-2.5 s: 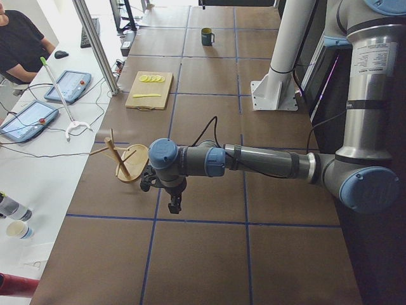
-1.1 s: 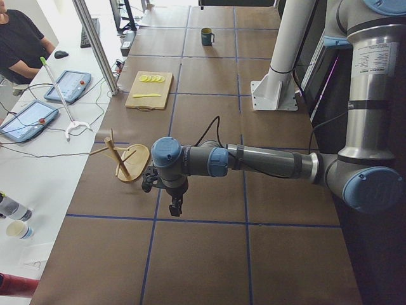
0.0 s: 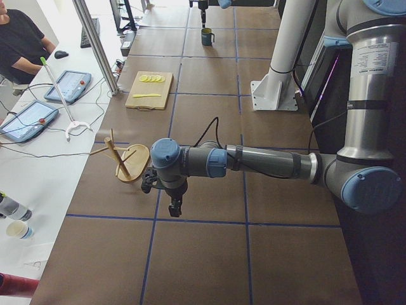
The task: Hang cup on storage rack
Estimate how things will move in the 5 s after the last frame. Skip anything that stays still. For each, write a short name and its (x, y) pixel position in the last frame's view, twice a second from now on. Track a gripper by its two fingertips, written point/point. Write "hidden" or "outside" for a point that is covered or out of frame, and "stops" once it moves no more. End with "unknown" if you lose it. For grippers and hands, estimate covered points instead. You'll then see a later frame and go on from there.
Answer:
dark teal cup with yellow inside: (207, 37) (207, 37) (207, 37) (207, 43) (207, 54) (205, 72) (203, 85) (204, 88) (204, 88) hidden hidden
robot's left gripper: (179, 213)/(184, 192) (178, 213)/(183, 191) (178, 213)/(183, 191) (178, 214)/(183, 192) (178, 213)/(183, 191) (179, 212)/(183, 191) (179, 212)/(183, 190) (178, 206)/(184, 186) (174, 165)/(185, 149) (183, 121)/(194, 109) (194, 106)/(204, 96)
robot's right gripper: (204, 28)/(203, 24) (208, 32)/(207, 27) (207, 35)/(207, 31) (206, 33)/(206, 33) (205, 49)/(205, 49) (205, 72)/(205, 72) (204, 82)/(204, 82) (203, 84)/(204, 81) (199, 67)/(202, 61) (193, 48)/(197, 43) (189, 37)/(193, 32)

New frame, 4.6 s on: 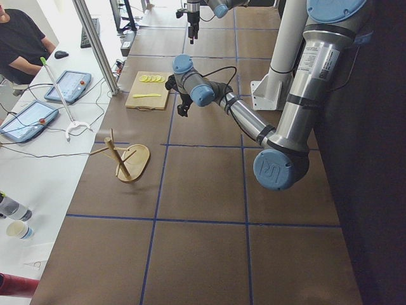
dark teal cup with yellow inside: hidden hidden (204, 88) (204, 88) (204, 88) (204, 88) (203, 87) (195, 76) (171, 84) (151, 94) (134, 107)
robot's left gripper: (186, 117)/(197, 104) (196, 105)/(207, 95) (202, 96)/(213, 89) (203, 95)/(213, 86) (204, 97)/(213, 90) (204, 98)/(212, 91) (208, 96)/(211, 93) (201, 84)/(203, 82) (180, 86)/(182, 83) (160, 98)/(160, 94) (147, 104)/(145, 101)
robot's right gripper: (192, 45)/(196, 41) (189, 35)/(192, 31) (187, 31)/(190, 27) stops

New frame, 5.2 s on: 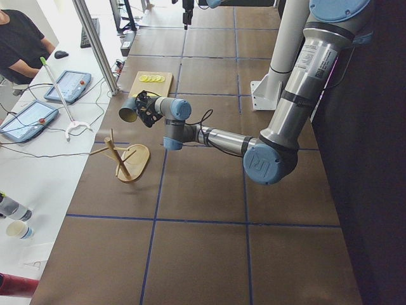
dark teal cup with yellow inside: (129, 111) (123, 113) (116, 115) (112, 119) (112, 127) (112, 132) stops
robot's left gripper: (142, 104)/(140, 101) (129, 99)/(126, 96) (123, 104)/(119, 102) (120, 112)/(117, 111) (121, 122)/(118, 121) (120, 127)/(116, 126) (123, 128)/(115, 126) (132, 131)/(117, 125) (143, 142)/(132, 129) (146, 163)/(145, 144) (138, 195)/(143, 174)

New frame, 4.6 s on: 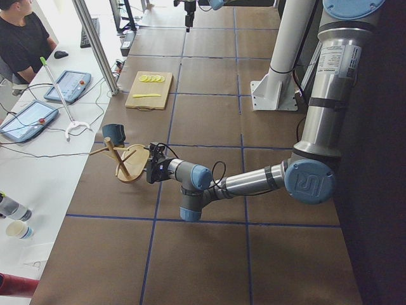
robot's left gripper: (145, 168)/(145, 148) (136, 202)/(142, 181) (132, 220)/(138, 198) (149, 212)/(152, 190) (175, 208)/(178, 186) (183, 207)/(186, 186) (186, 218)/(191, 196) (190, 225)/(195, 202) (190, 226)/(196, 203) (190, 225)/(196, 202) (195, 228)/(200, 205)
robot's right gripper: (188, 33)/(191, 29) (193, 30)/(195, 25) (193, 22)/(194, 16) (193, 20)/(193, 14) (195, 17)/(194, 11) (195, 11)/(194, 6) (201, 6)/(199, 2) (208, 7)/(205, 2) (210, 7)/(207, 2) stops

